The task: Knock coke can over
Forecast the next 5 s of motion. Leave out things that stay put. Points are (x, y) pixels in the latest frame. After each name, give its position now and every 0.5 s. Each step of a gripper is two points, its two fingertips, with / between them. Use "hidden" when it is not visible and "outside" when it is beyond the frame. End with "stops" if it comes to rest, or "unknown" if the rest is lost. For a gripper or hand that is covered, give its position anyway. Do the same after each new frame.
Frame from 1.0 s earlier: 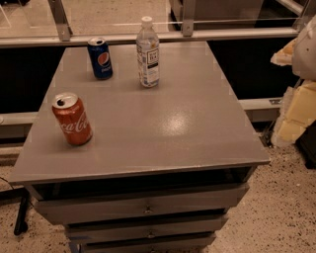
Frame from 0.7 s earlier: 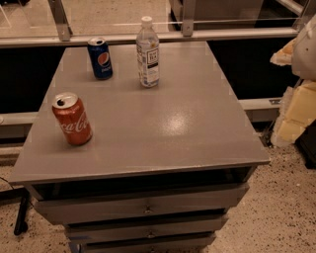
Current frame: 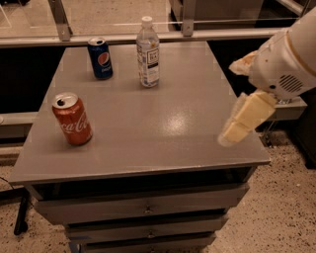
robot gripper: (223, 141)/(232, 68) (175, 138)/(193, 64) (127, 134)/(154, 60) (122, 137)/(151, 63) (105, 143)/(137, 69) (76, 149)/(111, 77) (57, 155)/(89, 85) (53, 151)/(82, 88) (47, 143)/(74, 91) (50, 133)/(68, 103) (59, 130)/(76, 103)

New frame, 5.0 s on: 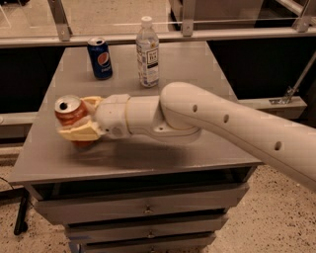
red Coca-Cola can: (76, 122) (96, 111) (116, 100) (127, 112) (138, 124) (144, 132) (141, 135) (139, 136) stops
robot gripper: (59, 130)/(76, 103) (82, 121)/(92, 94) (105, 112)/(109, 86) (120, 126)/(122, 101) (136, 140)/(134, 115) (147, 152)/(142, 120) (150, 161)/(139, 103) (151, 167)/(138, 93) (151, 168)/(139, 94) (156, 166)/(148, 96) (167, 164)/(170, 96)

